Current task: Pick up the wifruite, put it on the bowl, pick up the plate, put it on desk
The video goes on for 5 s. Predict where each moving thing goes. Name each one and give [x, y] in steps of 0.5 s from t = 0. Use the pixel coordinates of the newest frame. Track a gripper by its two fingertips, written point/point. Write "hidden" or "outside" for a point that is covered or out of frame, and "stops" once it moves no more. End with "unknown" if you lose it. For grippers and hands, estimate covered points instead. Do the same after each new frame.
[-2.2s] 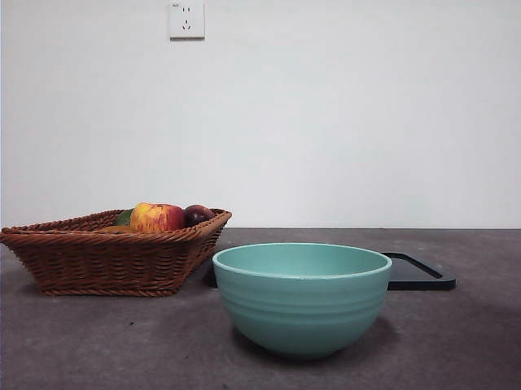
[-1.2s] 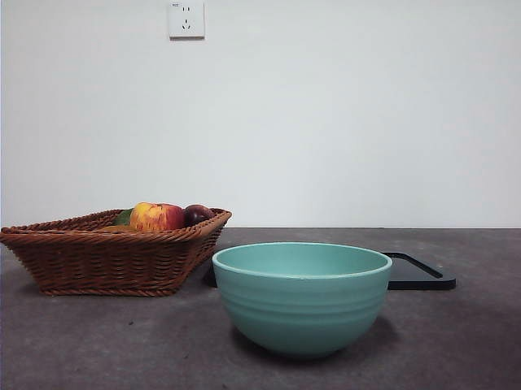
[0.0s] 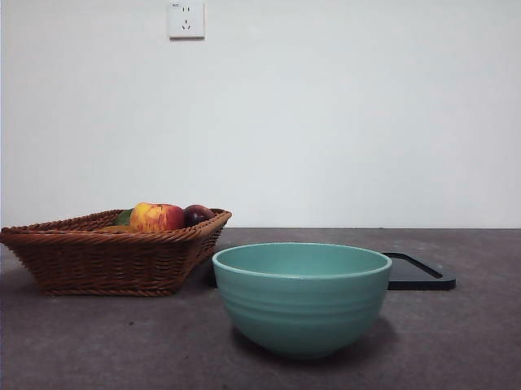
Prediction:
brown kiwifruit: [116, 245] [116, 245] [116, 245] [116, 245] [116, 245] [116, 245] [116, 242] [123, 180] [208, 113] [285, 223] [298, 288]
left gripper: outside outside outside [7, 72]/[73, 19] [47, 144]/[113, 118] [75, 208]/[138, 200] [88, 245]/[145, 244] [102, 174]/[153, 179] [178, 111]/[245, 104] [258, 216]/[327, 220] [274, 279]/[339, 285]

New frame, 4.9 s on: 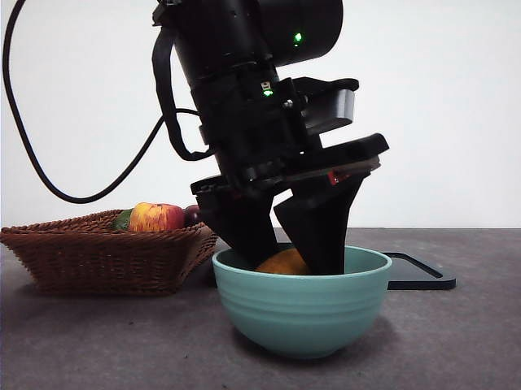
brown kiwifruit: [293, 284] [309, 297] [309, 297] [309, 297] [309, 297] [309, 297] [309, 297] [311, 297] [313, 297] [318, 218] hidden
teal ribbed bowl: [302, 297] [302, 297] [302, 297] [302, 297] [302, 297] [302, 297] [302, 297] [304, 297] [297, 252] [300, 211] [312, 224]
left gripper: [270, 281]/[335, 287] [280, 269]/[349, 275] [202, 20]/[243, 0] [80, 15]/[107, 0] [46, 66]/[69, 0] stops
right gripper: outside outside outside outside outside [420, 77]/[476, 134] [356, 226]/[404, 243] [351, 265]/[374, 270] [345, 227]/[355, 230] [342, 194]/[349, 196] [351, 177]/[364, 180]

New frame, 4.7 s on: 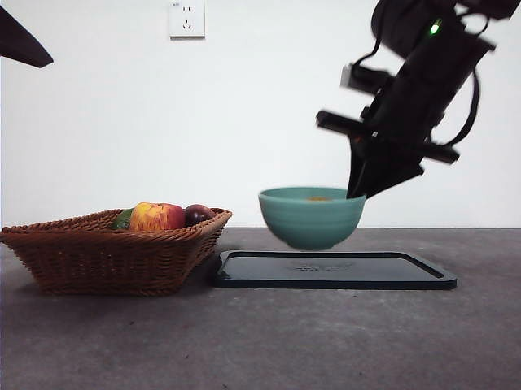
teal ribbed bowl: [312, 216] [312, 231] [313, 245] stops
left gripper: [50, 63]/[73, 0] [47, 65]/[70, 0] [43, 67]/[67, 0] [49, 63]/[72, 0] [51, 63]/[74, 0] [58, 59]/[82, 0] [137, 53]/[173, 0] [234, 108]/[276, 75] [290, 188]/[331, 178] [299, 236]/[339, 234] [300, 250]/[337, 248]
right gripper: [348, 202]/[354, 203] [354, 154]/[372, 159] [363, 101]/[393, 110] [475, 13]/[500, 38] outside outside outside outside outside outside outside

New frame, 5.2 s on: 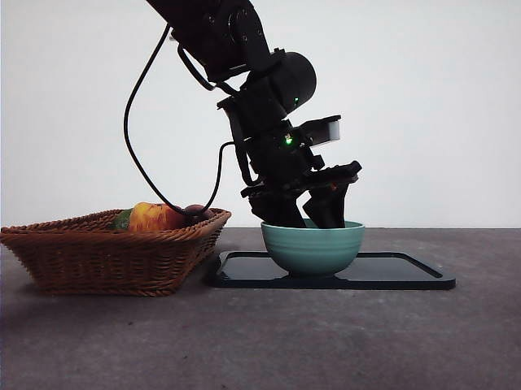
brown kiwifruit: hidden [314, 157] hidden [109, 154] [117, 212] [123, 242] stops
left gripper: [302, 250]/[337, 249] [296, 149]/[339, 151] outside [87, 145]/[139, 149] [99, 205]/[145, 210] [97, 239]/[150, 244] [97, 178]/[156, 168] [99, 91]/[149, 44] [78, 77]/[124, 6] stops
right gripper: outside outside outside outside outside outside outside outside outside [446, 28]/[491, 70] [346, 152]/[388, 169]

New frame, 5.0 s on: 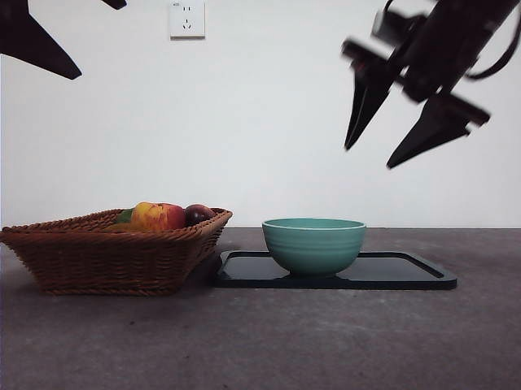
teal ribbed bowl: [313, 245] [313, 245] [315, 245] [332, 118] [333, 181] [317, 273] [314, 294] stops
left gripper: [78, 77]/[123, 7] [78, 77]/[122, 7] [77, 77]/[121, 7] [77, 77]/[121, 7] [77, 77]/[121, 7] [76, 78]/[120, 8] [76, 78]/[120, 8] [76, 78]/[120, 8] [69, 81]/[114, 11] [84, 57]/[94, 41] [86, 54]/[93, 45]
right gripper: [347, 149]/[388, 167] [336, 223]/[376, 234] [351, 230]/[359, 232] [375, 100]/[382, 104] [377, 147]/[387, 150] [364, 240]/[371, 241] [348, 188]/[387, 198] [402, 32]/[445, 54] [472, 0]/[509, 25] [487, 0]/[498, 4] [491, 0]/[499, 2]

